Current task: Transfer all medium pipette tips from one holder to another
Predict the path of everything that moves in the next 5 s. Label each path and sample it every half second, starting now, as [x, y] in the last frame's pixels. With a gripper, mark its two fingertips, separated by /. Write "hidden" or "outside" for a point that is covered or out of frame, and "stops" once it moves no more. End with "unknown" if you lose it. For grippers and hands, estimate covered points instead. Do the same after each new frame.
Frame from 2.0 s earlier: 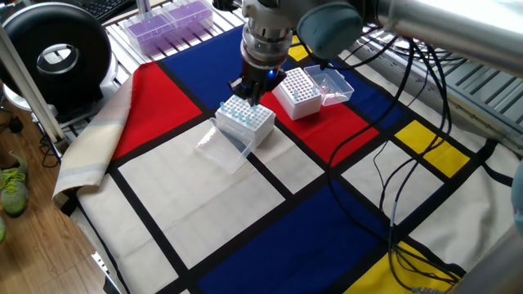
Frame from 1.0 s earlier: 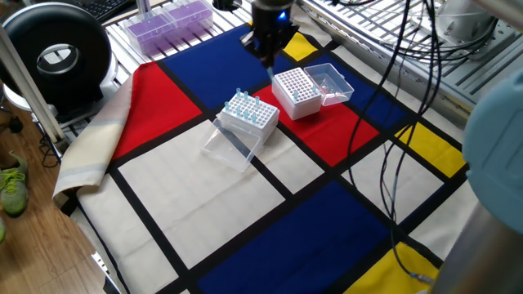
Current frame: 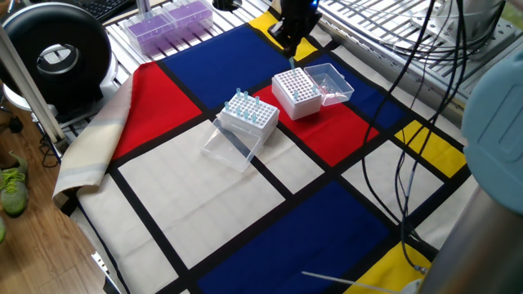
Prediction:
light blue pipette tip: [293, 65] [293, 66] [295, 69] [296, 72] [297, 73] [297, 73] [300, 76] [302, 78] [302, 81] [303, 84] [305, 91]
black robot gripper: [288, 58]/[293, 57] [289, 59]/[294, 58] [292, 63]/[297, 62] [293, 65]/[298, 65] [293, 65]/[298, 65] [293, 65]/[298, 65] [297, 69]/[302, 69] [300, 71]/[304, 71] [299, 74]/[304, 74] [300, 76]/[305, 76] [302, 78]/[307, 78]

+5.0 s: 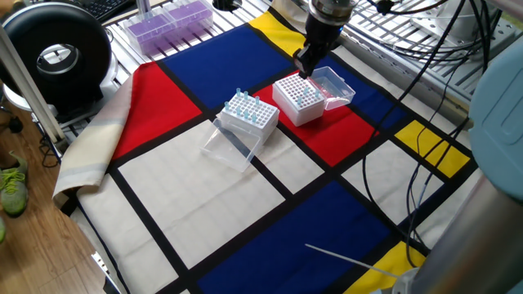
black robot gripper: [302, 78]/[307, 78] [302, 78]/[307, 78] [302, 78]/[307, 78] [297, 79]/[302, 80] [275, 82]/[280, 83] [253, 84]/[258, 86] [247, 88]/[253, 90] [247, 88]/[253, 90] [247, 88]/[253, 90] [248, 96]/[254, 97] [248, 96]/[254, 97]

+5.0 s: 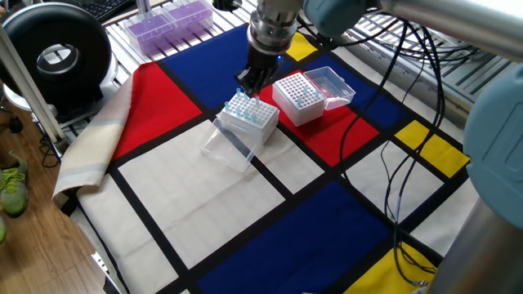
light blue pipette tip: [257, 102] [257, 102] [259, 102] [261, 101] [263, 100] [263, 97] [263, 97] [263, 97] [285, 71] [295, 67] [301, 69]
black robot gripper: [248, 96]/[254, 97] [250, 98]/[256, 99] [255, 102]/[260, 102] [259, 100]/[263, 100] [261, 97]/[265, 97] [262, 91]/[266, 91] [262, 91]/[266, 91] [262, 91]/[266, 91] [283, 63]/[288, 63] [293, 59]/[298, 59] [299, 61]/[304, 61]

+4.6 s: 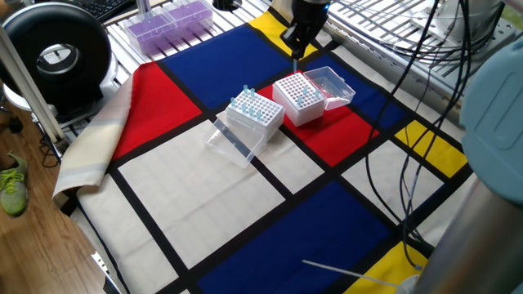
light blue pipette tip: [295, 67] [302, 69] [307, 72] [309, 76] stops
black robot gripper: [293, 59]/[298, 59] [301, 61]/[305, 62] [306, 65]/[311, 66] [308, 69]/[313, 69] stops

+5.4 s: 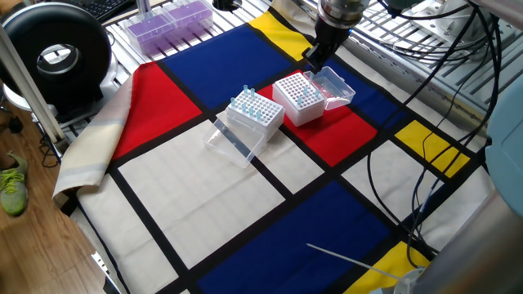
light blue pipette tip: [311, 78] [310, 81] [311, 85] [312, 87] [312, 87] [311, 91] stops
black robot gripper: [311, 72]/[315, 73] [309, 74]/[314, 75] [311, 78]/[316, 79] [312, 80]/[317, 81] [312, 80]/[317, 81] [312, 79]/[318, 81] [312, 79]/[318, 81] [312, 79]/[318, 81] [312, 79]/[318, 81] [284, 94]/[289, 96] [255, 109]/[260, 111]

